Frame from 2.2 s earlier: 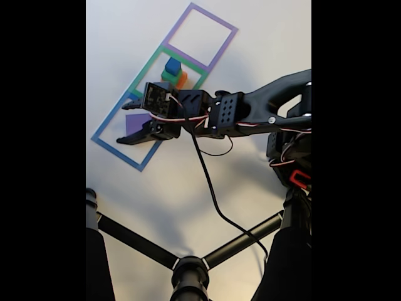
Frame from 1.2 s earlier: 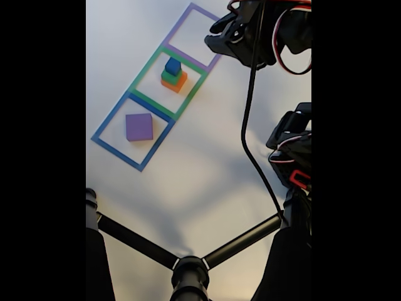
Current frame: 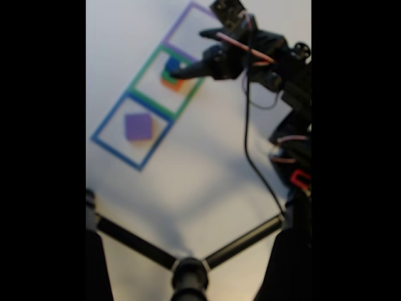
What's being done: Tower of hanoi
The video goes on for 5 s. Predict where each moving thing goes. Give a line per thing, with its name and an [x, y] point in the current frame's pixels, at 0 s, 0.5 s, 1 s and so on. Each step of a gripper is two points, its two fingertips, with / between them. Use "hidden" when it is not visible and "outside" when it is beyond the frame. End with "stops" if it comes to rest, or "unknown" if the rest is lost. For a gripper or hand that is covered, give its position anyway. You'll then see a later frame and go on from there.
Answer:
black robot gripper: [199, 33]/[171, 75] [189, 38]/[163, 80] [179, 43]/[155, 85] [179, 48]/[156, 89] [176, 50]/[153, 92] [174, 53]/[154, 88] [174, 56]/[156, 83] [176, 58]/[160, 79] [175, 60]/[163, 74] [165, 55]/[156, 68] [167, 53]/[151, 79]

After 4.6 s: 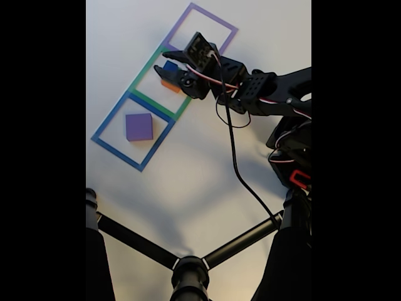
small blue cube: [170, 70] [170, 70] [170, 70] [170, 70] [170, 70] [171, 69] [173, 60] [174, 51] [184, 44] [202, 56] [172, 92]
black robot gripper: [162, 54]/[154, 66] [168, 53]/[150, 82] [175, 58]/[158, 83] [177, 59]/[164, 78] [175, 58]/[165, 75] [175, 61]/[166, 75] [177, 53]/[168, 66] [179, 44]/[170, 58] [189, 37]/[179, 52] [208, 48]/[196, 65] [179, 86]/[169, 100]

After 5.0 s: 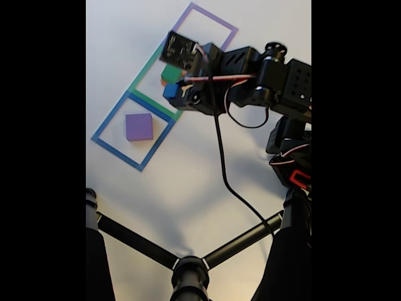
small blue cube: [172, 92] [141, 114] [140, 114] [140, 115] [141, 118] [142, 121] stops
black robot gripper: [179, 86]/[169, 100] [144, 105]/[139, 122] [144, 107]/[138, 123] [143, 108]/[138, 123] [144, 110]/[138, 126] [144, 114]/[139, 130] [144, 114]/[137, 137] [123, 103]/[118, 127] [139, 68]/[137, 78] [227, 38]/[222, 46] [236, 34]/[218, 54]

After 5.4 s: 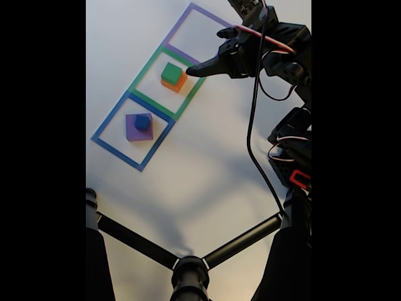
black robot gripper: [217, 34]/[186, 71] [203, 41]/[174, 82] [194, 49]/[168, 89] [185, 57]/[162, 97] [178, 62]/[158, 102] [176, 62]/[156, 101] [175, 62]/[157, 95] [175, 63]/[161, 85] [175, 63]/[163, 80] [176, 63]/[164, 79] [173, 61]/[161, 77]

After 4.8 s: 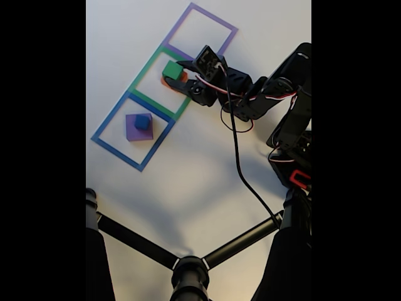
green cube: [173, 71] [166, 62] [177, 26] hidden hidden hidden [223, 20] [215, 29] [209, 33] [207, 34] [206, 35]
black robot gripper: [177, 63]/[165, 78] [171, 52]/[158, 69] [184, 18]/[168, 36] [236, 0]/[221, 7] [256, 0]/[240, 0] [245, 5]/[227, 10] [230, 14]/[212, 24] [222, 23]/[205, 33] [215, 26]/[199, 36] [212, 26]/[197, 36] [212, 27]/[194, 40]

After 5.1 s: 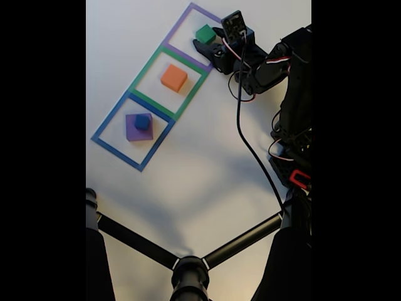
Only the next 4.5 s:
black robot gripper: [212, 28]/[193, 41] [211, 15]/[199, 25] [208, 26]/[199, 41] [206, 51]/[195, 78] [203, 76]/[192, 116] [188, 87]/[177, 131] [168, 89]/[157, 131] [160, 95]/[150, 137] [149, 102]/[141, 143] [144, 108]/[138, 148]

